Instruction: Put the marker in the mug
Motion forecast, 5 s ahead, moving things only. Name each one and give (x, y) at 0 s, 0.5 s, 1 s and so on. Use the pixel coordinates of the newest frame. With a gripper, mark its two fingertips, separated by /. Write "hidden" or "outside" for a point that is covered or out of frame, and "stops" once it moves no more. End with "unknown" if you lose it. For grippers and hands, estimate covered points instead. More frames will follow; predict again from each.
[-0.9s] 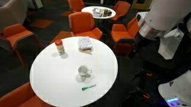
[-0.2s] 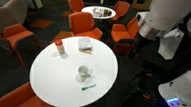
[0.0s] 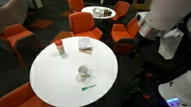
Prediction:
green marker: (89, 87) (89, 87) (89, 87) (89, 87) (89, 87) (89, 87) (89, 87) (85, 83) (81, 78) (78, 74) (79, 72)
gripper: (135, 48)/(128, 58) (121, 53)/(118, 63) (106, 65)/(107, 76) (93, 71)/(97, 81) (88, 77)/(92, 87) (86, 83)/(89, 92) (86, 86)/(87, 89) (86, 87)/(86, 87) (79, 82)/(79, 82) (74, 72)/(74, 72) (76, 70)/(76, 70)

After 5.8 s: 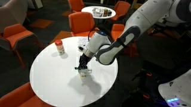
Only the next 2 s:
gripper: (79, 68)/(79, 68) (79, 69)/(79, 70) (80, 62)/(80, 69) (83, 55)/(81, 63) (93, 54)/(88, 62)

